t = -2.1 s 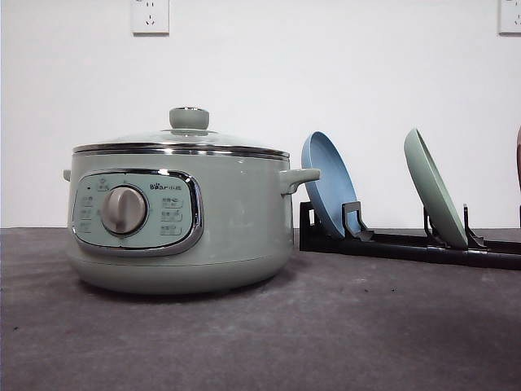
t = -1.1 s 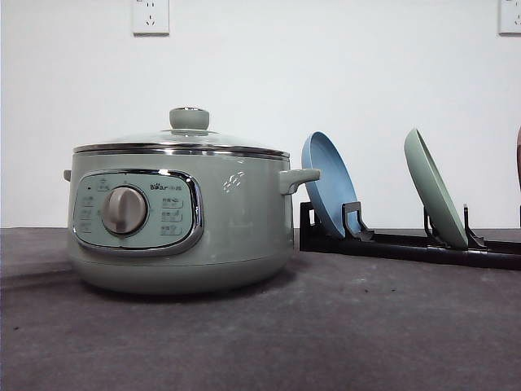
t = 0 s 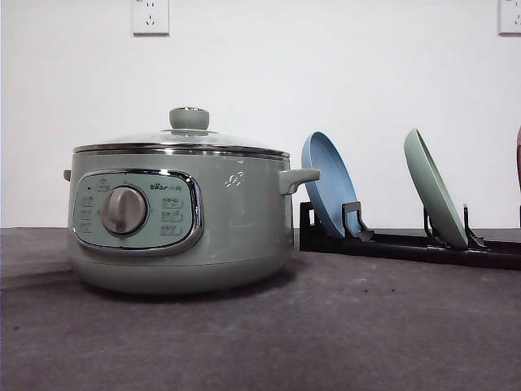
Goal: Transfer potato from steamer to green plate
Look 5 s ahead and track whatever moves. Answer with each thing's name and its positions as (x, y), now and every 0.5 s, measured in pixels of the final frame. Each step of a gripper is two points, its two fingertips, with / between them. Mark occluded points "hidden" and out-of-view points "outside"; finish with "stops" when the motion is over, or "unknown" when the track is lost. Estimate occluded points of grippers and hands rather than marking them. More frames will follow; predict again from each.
green plate: (436, 189) (436, 189) (436, 189) (436, 189) (435, 189) (435, 190) (422, 138) (453, 70) (486, 24) (482, 62) (465, 201)
robot's right gripper: outside outside outside/(467, 15) (382, 81)/(424, 103) (388, 130)/(419, 147) (398, 140)/(400, 141) (389, 118)/(389, 118) outside outside outside (436, 172)/(436, 172)

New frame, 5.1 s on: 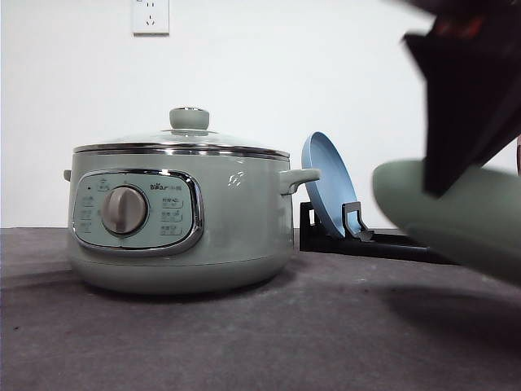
green plate: (462, 222) (438, 280) (430, 312) (428, 322) stops
robot's left gripper: outside outside outside outside outside outside (124, 24)/outside (179, 98)/(227, 80) (197, 116)/(243, 102) (199, 128)/(245, 116) (203, 136)/(241, 126)
robot's right gripper: (421, 196)/(421, 196) (371, 299)/(371, 299) (339, 313)/(396, 297) (354, 105)/(407, 129) outside/(509, 29) outside outside stops

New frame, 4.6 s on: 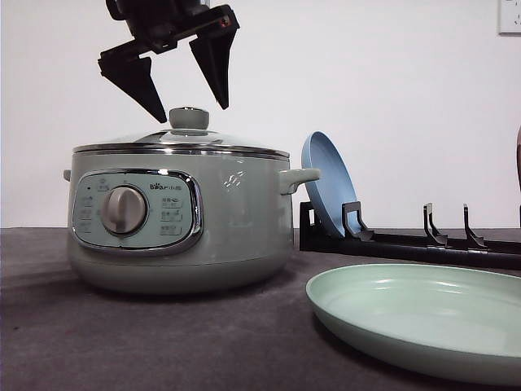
glass steamer lid: (182, 138) (182, 138) (182, 138) (182, 138) (181, 84) (160, 82) (93, 77) (45, 74) stops
robot's left gripper: (199, 130)/(245, 118) (207, 135)/(238, 127) (220, 131)/(221, 131) (220, 128)/(220, 128) (216, 67)/(216, 67) (195, 65)/(195, 65) (95, 51)/(95, 51) (48, 54)/(48, 54) stops
robot's right gripper: outside outside outside outside outside outside outside outside outside/(301, 50) (167, 97)/(213, 124) (147, 174)/(190, 182)

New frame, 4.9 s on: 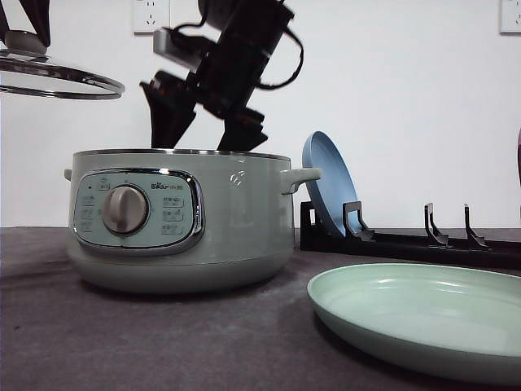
brown potato: hidden hidden hidden (246, 86) (363, 34) (454, 120) (463, 264) (457, 275) (457, 287) (458, 290) (458, 293)
robot's left gripper: (49, 54)/(49, 54) (49, 54)/(49, 54) (49, 54)/(49, 54) (49, 54)/(49, 54) (48, 54)/(48, 54) (48, 54)/(48, 54) (48, 55)/(48, 55) (48, 55)/(48, 55) (52, 54)/(52, 54) (53, 54)/(53, 54) (60, 54)/(60, 54)
robot's right gripper: (149, 165)/(192, 174) (147, 202)/(184, 206) (154, 217)/(166, 219) (222, 75)/(233, 82) (347, 28)/(358, 36) (420, 136)/(434, 141) (436, 283)/(453, 285) (420, 282)/(438, 286) (418, 293)/(444, 298) (387, 126)/(444, 151) outside

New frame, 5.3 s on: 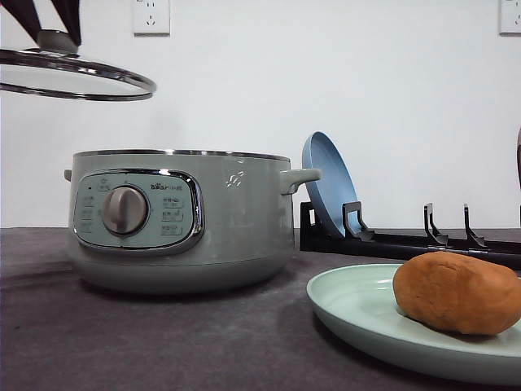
glass steamer lid: (64, 72) (120, 65) (149, 78) (165, 103) (172, 125) (177, 129) (182, 136) stops
robot's left gripper: (80, 54)/(80, 54) (141, 50)/(141, 50) (202, 36)/(202, 36) (206, 75)/(206, 75) (212, 108)/(212, 108) (216, 110)/(216, 110) (220, 125)/(220, 125) (222, 128)/(222, 128) (207, 131)/(251, 119) (169, 61)/(216, 41) outside

